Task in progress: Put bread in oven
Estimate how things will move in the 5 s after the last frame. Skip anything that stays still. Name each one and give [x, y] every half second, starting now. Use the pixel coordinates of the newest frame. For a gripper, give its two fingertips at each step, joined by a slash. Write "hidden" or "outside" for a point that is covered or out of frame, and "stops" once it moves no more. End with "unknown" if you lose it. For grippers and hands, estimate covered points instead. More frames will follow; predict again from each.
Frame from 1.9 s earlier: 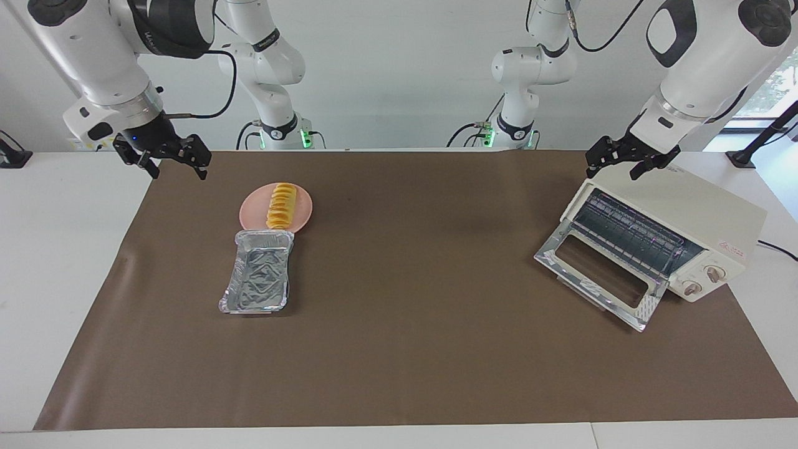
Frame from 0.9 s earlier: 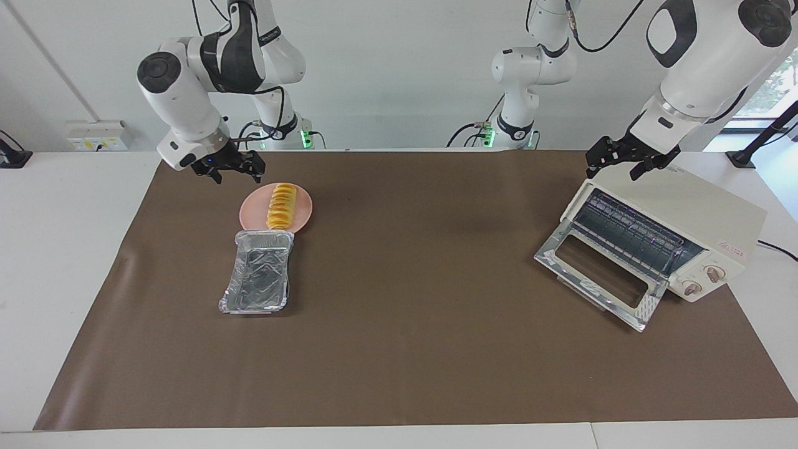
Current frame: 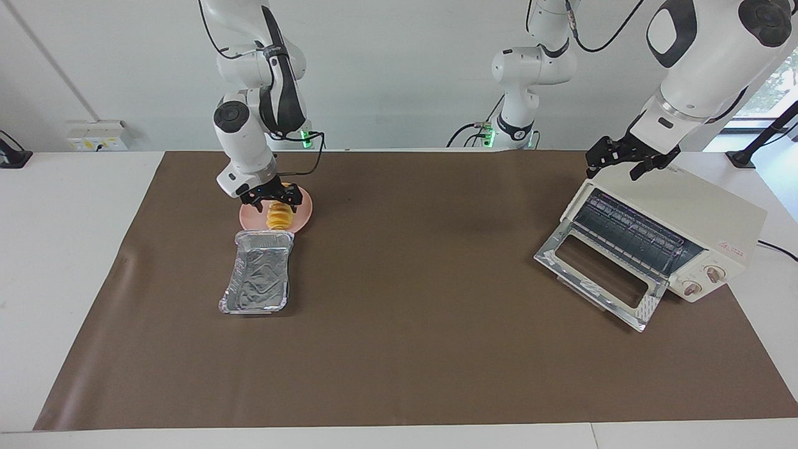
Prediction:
yellow ridged bread: [282, 206] [282, 206] [281, 205] [262, 193] [235, 220] [251, 256] [268, 270] [269, 276] stops
robot's right gripper: [262, 210]/[294, 211] [270, 213]/[291, 213] [279, 213]/[285, 213] [265, 196]/[269, 197] [227, 234]/[231, 234] [252, 272]/[256, 272] [268, 278]/[272, 278] [261, 278]/[278, 277] [237, 277]/[273, 276] [219, 272]/[254, 271] [226, 266]/[256, 265]

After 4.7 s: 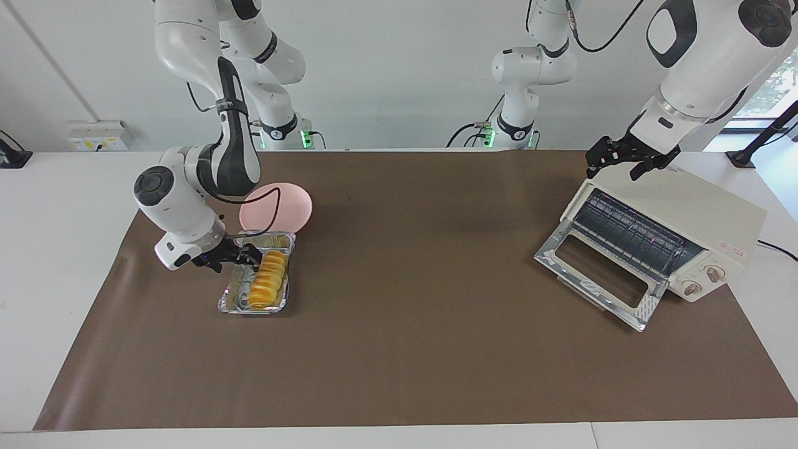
yellow ridged bread: [267, 279] [265, 279] [269, 284] [314, 290] [383, 286] [415, 297] [431, 297] stops
foil tray: [258, 272] [257, 273] [260, 278] [304, 282] [378, 279] [411, 291] [429, 291] stops
robot's left gripper: [592, 175]/[633, 176] [592, 175]/[633, 176] [592, 175]/[633, 176] [592, 175]/[633, 176] [592, 175]/[633, 176] [592, 175]/[633, 176] [592, 175]/[633, 176] [592, 175]/[633, 176] [592, 175]/[633, 176] [598, 175]/[639, 176] [560, 183]/[602, 186]
robot's right gripper: [221, 270]/[255, 269] [228, 266]/[247, 265] [239, 267]/[240, 267] [279, 276]/[280, 276] [355, 267]/[356, 267] [390, 283]/[390, 283] [398, 282]/[412, 281] [364, 277]/[400, 277] [278, 238]/[320, 239] [197, 198]/[240, 199] [172, 182]/[214, 186]

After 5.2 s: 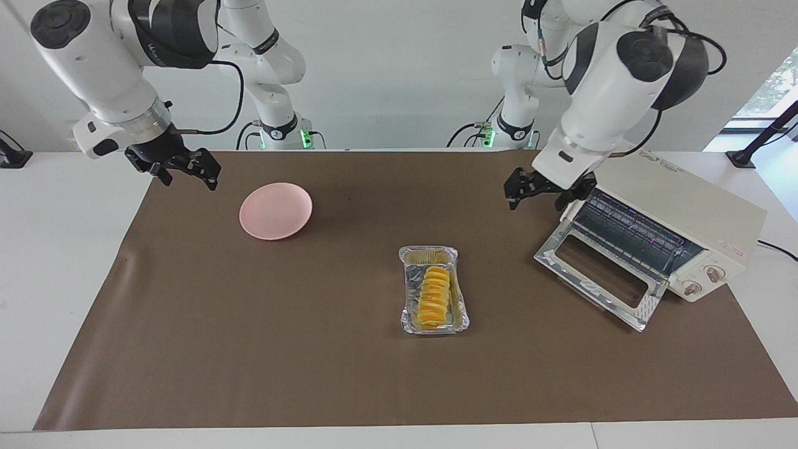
yellow ridged bread: [434, 297] [434, 297] [434, 297] [434, 297] [434, 297] [434, 297] [434, 296] [470, 287] [524, 275] [585, 262] [619, 254]
foil tray: [433, 291] [433, 291] [433, 291] [433, 291] [433, 291] [433, 291] [434, 290] [470, 280] [524, 268] [583, 256] [618, 252]
robot's left gripper: [514, 206]/[557, 207] [428, 245]/[469, 246] [393, 277]/[430, 278] [379, 277]/[415, 279] [383, 280]/[410, 280] [385, 283]/[408, 283] [403, 287]/[403, 287] [428, 281]/[428, 281] [512, 270]/[513, 270] [571, 279]/[571, 279] [603, 271]/[604, 271]

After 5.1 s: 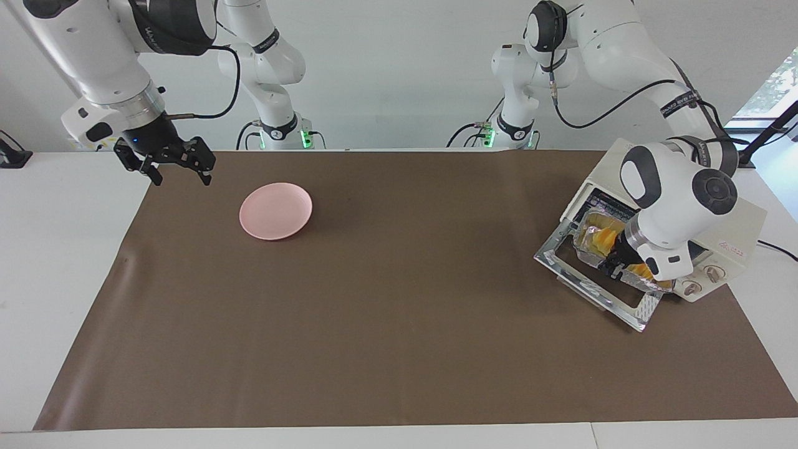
yellow ridged bread: [625, 253] [628, 245] [638, 239] stops
foil tray: [623, 252] [628, 244] [637, 239] stops
robot's left gripper: [603, 269]/[603, 268] [605, 259]/[605, 258] [617, 252]/[617, 251] [619, 248]/[619, 247] [617, 249]/[620, 245] [608, 261]/[630, 239] [600, 262]/[630, 241] [616, 237]/[655, 225] [618, 179]/[660, 172] [610, 163]/[653, 162] [611, 169]/[654, 169]

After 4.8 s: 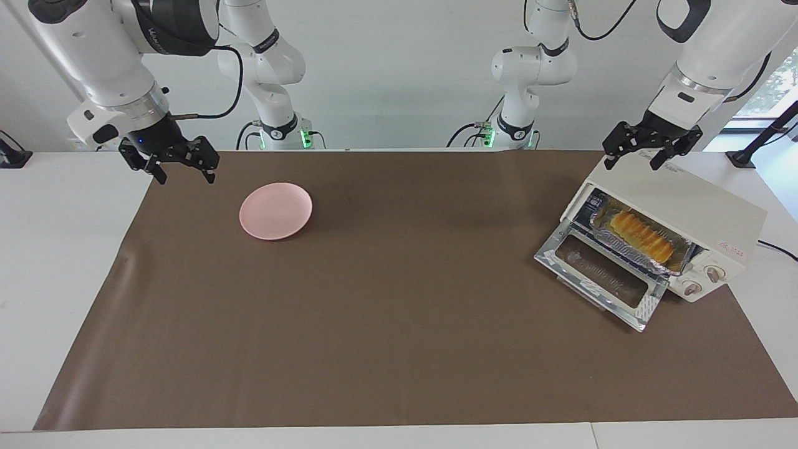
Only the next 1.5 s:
robot's left gripper: [611, 166]/[654, 166] [609, 168]/[652, 169] [607, 170]/[650, 170] [599, 176]/[642, 177]

